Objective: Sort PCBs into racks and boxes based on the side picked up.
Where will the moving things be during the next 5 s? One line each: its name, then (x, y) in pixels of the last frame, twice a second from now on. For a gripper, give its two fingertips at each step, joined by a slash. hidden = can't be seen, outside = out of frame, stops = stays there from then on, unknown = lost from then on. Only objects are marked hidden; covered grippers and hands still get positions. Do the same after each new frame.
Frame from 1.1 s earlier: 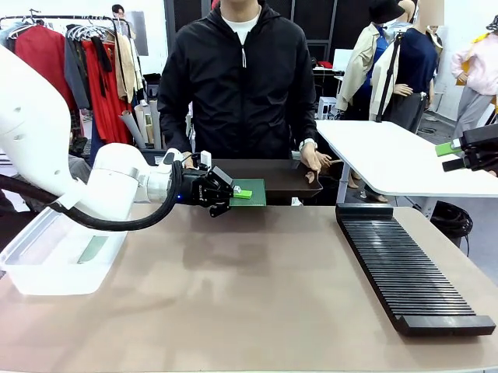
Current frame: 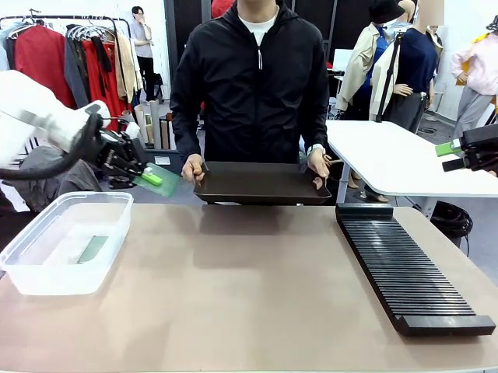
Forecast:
green circuit board: (158, 180) (106, 188) (86, 201) (88, 214) (92, 228) (95, 239) (93, 246) (90, 250) stops
robot's left gripper: (159, 184)/(158, 185) (104, 191)/(103, 192) (83, 201)/(82, 202) (88, 213)/(87, 213) (93, 232)/(92, 233) (98, 245)/(96, 246) (99, 243)/(85, 247) (99, 223)/(68, 230) (97, 213)/(62, 220) stops

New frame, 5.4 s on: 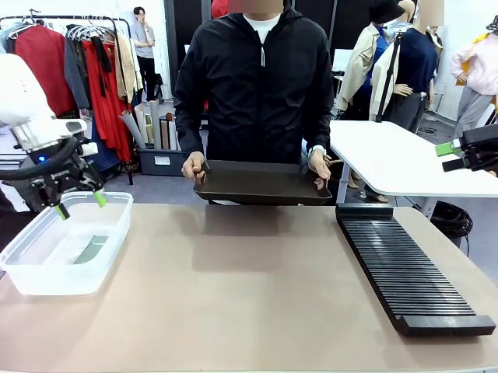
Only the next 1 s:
robot's left gripper: (101, 206)/(68, 217) (93, 162)/(80, 189) (97, 154)/(93, 184)

